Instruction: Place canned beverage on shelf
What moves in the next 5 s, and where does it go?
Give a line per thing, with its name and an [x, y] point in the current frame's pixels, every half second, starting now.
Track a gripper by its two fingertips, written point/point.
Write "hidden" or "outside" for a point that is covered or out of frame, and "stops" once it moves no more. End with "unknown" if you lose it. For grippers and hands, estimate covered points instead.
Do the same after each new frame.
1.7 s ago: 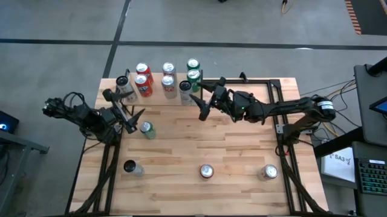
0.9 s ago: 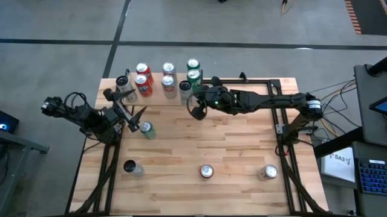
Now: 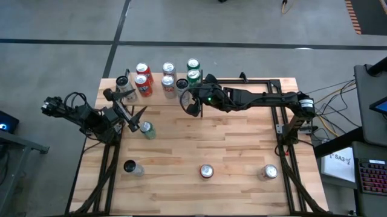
robot's left gripper: [136, 91]/[147, 106] [136, 91]/[147, 106] [136, 91]/[147, 106] [136, 90]/[147, 106] [136, 91]/[147, 106] [136, 91]/[147, 106] [136, 91]/[147, 106] [137, 91]/[148, 107] [154, 105]/[157, 110] [165, 102]/[165, 102] [169, 94]/[169, 94]
robot's right gripper: [189, 90]/[189, 90] [187, 95]/[187, 95] [186, 92]/[186, 92] [186, 90]/[186, 90] [185, 90]/[185, 90] [184, 94]/[184, 94] [183, 91]/[183, 91] [182, 94]/[182, 94] [189, 101]/[189, 101] [193, 101]/[193, 101] [193, 101]/[193, 101]

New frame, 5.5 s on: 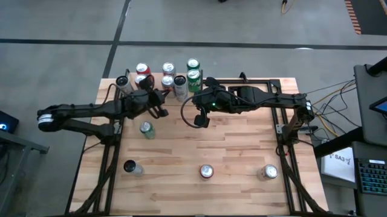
robot's left gripper: [169, 90]/[169, 90] [170, 89]/[170, 89] [169, 88]/[169, 88] [153, 91]/[153, 91] [153, 102]/[153, 102] [167, 95]/[167, 95] [169, 91]/[169, 91] [168, 87]/[168, 87] [168, 86]/[168, 86] [168, 85]/[168, 85] [162, 87]/[162, 87]
robot's right gripper: [193, 101]/[193, 101] [193, 101]/[193, 101] [193, 101]/[193, 101] [193, 102]/[193, 102] [192, 106]/[192, 106] [192, 114]/[192, 114] [191, 117]/[191, 117] stops

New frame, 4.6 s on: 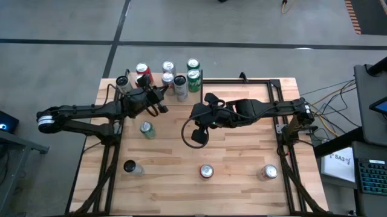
robot's left gripper: [168, 85]/[168, 85] [159, 89]/[159, 89] [144, 99]/[144, 99] [134, 100]/[134, 100] [138, 105]/[138, 105] [145, 108]/[145, 108] [144, 112]/[144, 112] [147, 112]/[147, 112] stops
robot's right gripper: [190, 117]/[190, 117] [190, 117]/[190, 117] [188, 127]/[188, 127] [191, 140]/[191, 140] [222, 164]/[222, 164] [225, 174]/[225, 173] [213, 171]/[214, 168] [209, 178]/[211, 163] [208, 180]/[210, 164] [207, 178]/[209, 162] [205, 179]/[207, 164]

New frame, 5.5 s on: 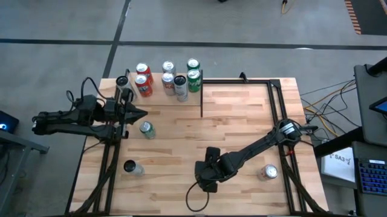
red soda can: hidden hidden [206, 143] [202, 135] [198, 128] [194, 128] [192, 129] [190, 130] [183, 130] [168, 128] [163, 127]
robot's left gripper: [148, 113]/[148, 113] [157, 117]/[157, 117] [172, 120]/[172, 120] [178, 128]/[178, 128] [182, 131]/[183, 139] [186, 123]/[191, 138] [188, 122]/[194, 136] [188, 123]/[193, 135] [182, 123]/[187, 135] [168, 121]/[171, 134] [165, 119]/[169, 133]
robot's right gripper: [203, 176]/[205, 163] [201, 167]/[201, 154] [207, 148]/[207, 135] [206, 139]/[208, 126] [200, 133]/[203, 120] [196, 132]/[199, 120] [191, 135]/[194, 123] [190, 137]/[192, 123] [190, 136]/[192, 119] [184, 140]/[185, 121] [169, 137]/[171, 118]

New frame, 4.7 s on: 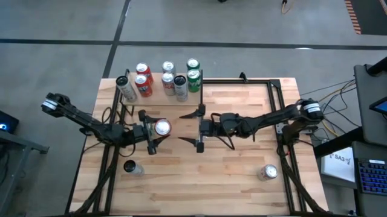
red soda can: [163, 127] [163, 127] [163, 127] [163, 126] [164, 124] [166, 125] [168, 123] [169, 119] [169, 115] [164, 112] [156, 109]
robot's left gripper: [166, 120]/[169, 134] [165, 119]/[169, 132] [165, 119]/[169, 133] [165, 117]/[169, 132] [165, 116]/[170, 130] [167, 117]/[173, 131] [165, 115]/[172, 131] [160, 111]/[167, 126] [149, 104]/[155, 115] [137, 97]/[138, 97] [122, 90]/[122, 90]
robot's right gripper: [178, 136]/[179, 118] [164, 136]/[166, 118] [161, 132]/[163, 118] [161, 131]/[163, 117] [161, 131]/[164, 114] [159, 131]/[161, 115] [159, 129]/[162, 115] [162, 124]/[164, 110] [163, 120]/[165, 107] [157, 117]/[160, 104] [148, 113]/[152, 101]

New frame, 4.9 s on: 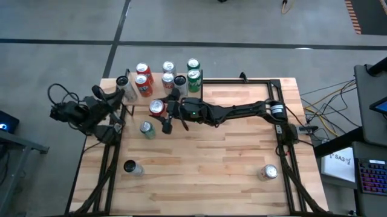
red soda can: [158, 109] [150, 108] [149, 102] [150, 101] [151, 101] [152, 100] [152, 98] [150, 103] [153, 94] [153, 92] [151, 98]
robot's right gripper: [150, 113]/[154, 100] [142, 111]/[146, 99] [141, 104]/[146, 92] [141, 104]/[146, 93] [142, 101]/[148, 91] [143, 100]/[149, 90] [144, 98]/[151, 88] [142, 103]/[148, 92] [144, 95]/[150, 83] [145, 91]/[151, 78] [140, 98]/[147, 86]

